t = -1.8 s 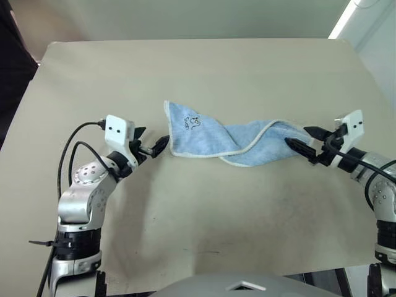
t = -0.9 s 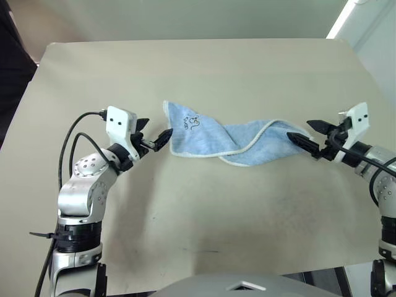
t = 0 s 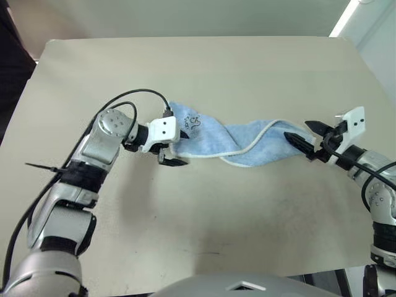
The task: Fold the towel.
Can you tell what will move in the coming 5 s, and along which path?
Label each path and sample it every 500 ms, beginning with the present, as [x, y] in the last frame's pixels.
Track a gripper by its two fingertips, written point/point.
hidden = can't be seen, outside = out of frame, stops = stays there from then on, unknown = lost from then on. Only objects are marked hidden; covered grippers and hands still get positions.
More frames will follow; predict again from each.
light blue towel: [235, 139] [235, 139] [236, 139] [237, 138] [238, 137] [242, 118] [252, 69] [263, 17] [238, 100] [223, 132] [222, 128]
left gripper: [189, 137]/[188, 163] [194, 142]/[192, 155] [187, 150]/[189, 154] [181, 146]/[183, 151] [175, 143]/[177, 147] [167, 115]/[169, 119] [153, 51]/[154, 53] [134, 0]/[136, 0] [132, 95]/[136, 98] [131, 123]/[136, 128] [140, 114]/[146, 119]
right gripper: [304, 122]/[284, 132] [313, 123]/[290, 132] [319, 111]/[296, 124] [317, 119]/[299, 130] [314, 126]/[301, 136] [322, 108]/[315, 113] [352, 48]/[347, 51] [384, 0]/[381, 0] [345, 96]/[342, 99] [319, 132]/[315, 137] [310, 122]/[305, 127]

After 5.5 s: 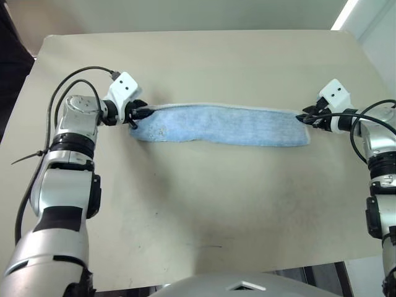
light blue towel: [221, 125] [204, 117] [207, 116] [209, 116] [209, 116] [208, 117] [207, 117] [211, 119] [215, 120] stops
left gripper: [148, 105]/[155, 111] [108, 83]/[127, 93] [130, 97]/[145, 105] [131, 101]/[144, 111] [120, 114]/[131, 122] [127, 121]/[135, 126] [133, 127]/[139, 131] [134, 127]/[140, 131] [135, 128]/[143, 133] [135, 129]/[146, 135] [127, 118]/[141, 126]
right gripper: [302, 111]/[296, 117] [339, 105]/[321, 112] [327, 106]/[306, 111] [306, 119]/[287, 127] [293, 116]/[277, 124] [289, 121]/[278, 126] [284, 126]/[280, 127] [293, 127]/[289, 129] [298, 127]/[294, 128] [303, 126]/[297, 128] [306, 123]/[299, 122]

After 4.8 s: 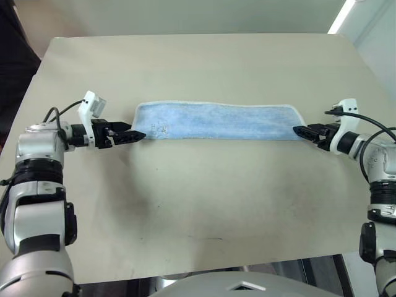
light blue towel: [218, 121] [218, 121] [218, 121] [217, 121] [213, 121] [213, 121] [214, 120] [207, 119] [199, 118] stops
left gripper: [132, 126]/[146, 135] [119, 105]/[134, 113] [147, 105]/[160, 116] [154, 106]/[167, 117] [159, 106]/[172, 118] [163, 109]/[176, 121] [167, 113]/[180, 126] [172, 119]/[185, 132] [175, 123]/[187, 135] stops
right gripper: [303, 126]/[293, 128] [311, 118]/[308, 113] [305, 138]/[299, 121] [299, 140]/[294, 121] [289, 133]/[285, 113] [288, 128]/[285, 123] [286, 118]/[283, 116] [261, 108]/[258, 110] [221, 117]/[219, 120] [223, 112]/[215, 120] [235, 95]/[228, 102]

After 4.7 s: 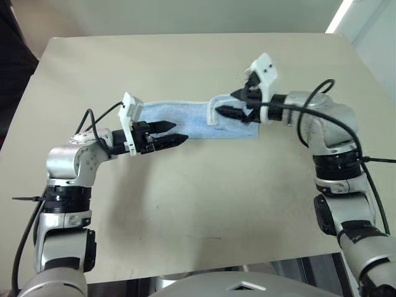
light blue towel: [199, 119] [199, 119] [199, 119] [199, 119] [199, 119] [199, 119] [200, 118] [200, 118] [215, 111] [227, 112] [230, 115]
left gripper: [176, 125]/[189, 137] [178, 125]/[190, 136] [169, 130]/[183, 141] [160, 122]/[179, 127] [151, 137]/[160, 126] [146, 142]/[148, 120] [150, 132]/[152, 115] [152, 127]/[155, 121] [186, 98]/[189, 98] [227, 103]/[230, 105] [243, 109]/[253, 116]
right gripper: [230, 94]/[215, 108] [239, 96]/[236, 98] [229, 113]/[227, 115] [231, 105]/[228, 106] [238, 85]/[235, 87] [243, 73]/[239, 75] [243, 74]/[240, 76] [243, 75]/[240, 77] [256, 73]/[252, 75] [284, 63]/[281, 65] [300, 61]/[297, 62]

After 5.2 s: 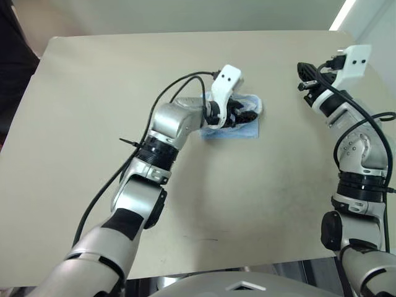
light blue towel: [230, 116] [230, 116] [230, 116] [230, 116] [230, 116] [230, 116] [227, 116] [227, 116] [227, 116] [226, 116] [222, 116]
left gripper: [244, 105]/[258, 115] [216, 76]/[236, 87] [225, 111]/[229, 114] [223, 116]/[227, 119] [213, 104]/[219, 107] [190, 88]/[203, 91] [171, 79]/[189, 83] [171, 92]/[191, 99] [169, 101]/[189, 108] [169, 105]/[189, 112] [170, 105]/[189, 112]
right gripper: [301, 62]/[298, 64] [267, 81]/[264, 83] [236, 107]/[233, 109] [238, 118]/[236, 120] [244, 110]/[242, 112] [253, 98]/[250, 100] [264, 91]/[258, 94] [265, 100]/[246, 107] [255, 112]/[240, 111] [247, 124]/[232, 116] [236, 123]/[231, 119]

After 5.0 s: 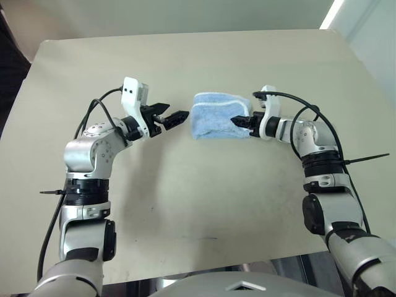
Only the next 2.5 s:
light blue towel: [222, 116] [247, 101] [363, 109] [361, 120] stops
left gripper: [170, 105]/[189, 112] [171, 106]/[191, 113] [180, 110]/[199, 118] [183, 110]/[201, 118] [184, 111]/[202, 118] [181, 102]/[199, 115]
right gripper: [236, 123]/[231, 119] [261, 102]/[257, 100] [381, 110]/[377, 106] [370, 128]/[366, 123] [391, 132]/[384, 116] [290, 95]/[267, 111]

